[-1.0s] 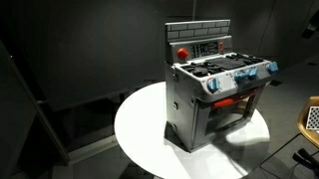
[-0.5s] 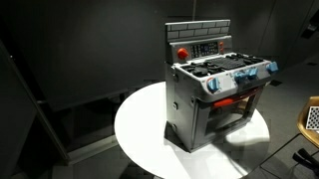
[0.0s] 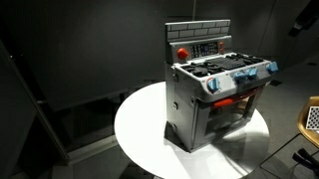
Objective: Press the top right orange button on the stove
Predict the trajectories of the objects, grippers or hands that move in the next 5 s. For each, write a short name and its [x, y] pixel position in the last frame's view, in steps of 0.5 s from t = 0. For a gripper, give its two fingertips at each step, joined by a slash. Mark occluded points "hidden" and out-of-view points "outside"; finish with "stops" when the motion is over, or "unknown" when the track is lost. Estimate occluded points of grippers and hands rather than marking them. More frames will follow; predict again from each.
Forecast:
black robot gripper: [292, 35]/[307, 29] [265, 31]/[281, 25] [254, 33]/[271, 28] [243, 37]/[261, 31] [235, 40]/[253, 34] [229, 43]/[246, 37] [224, 45]/[241, 39] [223, 45]/[240, 40] [224, 45]/[241, 40] [237, 42]/[252, 38] [253, 36]/[268, 33]

